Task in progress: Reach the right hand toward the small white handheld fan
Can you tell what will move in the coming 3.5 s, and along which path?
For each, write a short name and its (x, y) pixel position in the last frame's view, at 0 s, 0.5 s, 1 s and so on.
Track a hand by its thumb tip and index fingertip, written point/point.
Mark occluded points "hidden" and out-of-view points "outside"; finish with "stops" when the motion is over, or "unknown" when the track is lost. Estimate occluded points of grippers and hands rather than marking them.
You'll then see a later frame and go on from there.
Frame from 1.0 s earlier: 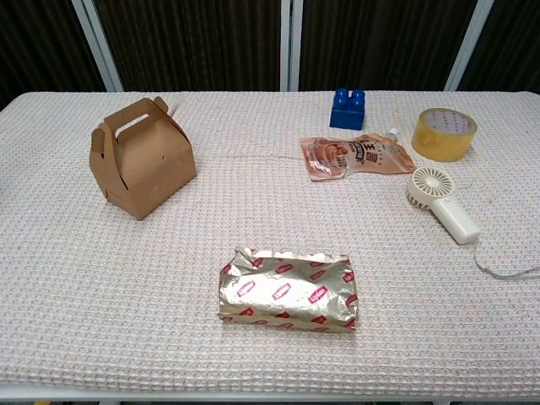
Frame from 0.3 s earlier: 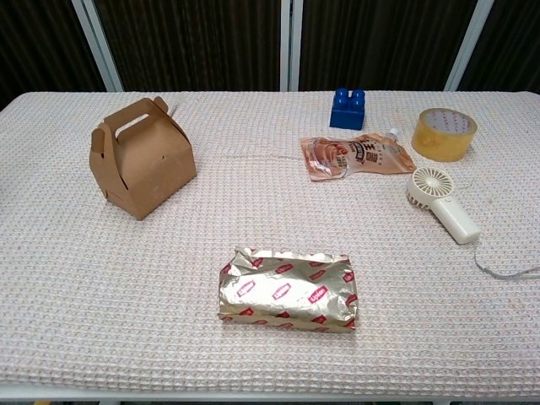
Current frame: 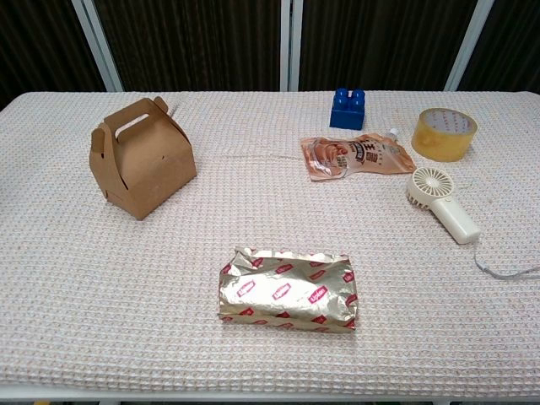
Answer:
right robot hand: outside outside (538, 208)/(489, 169) (505, 221)/(455, 185) (496, 230)/(448, 195) (494, 235)/(445, 197) (507, 209)/(459, 168) (528, 165)/(480, 121)

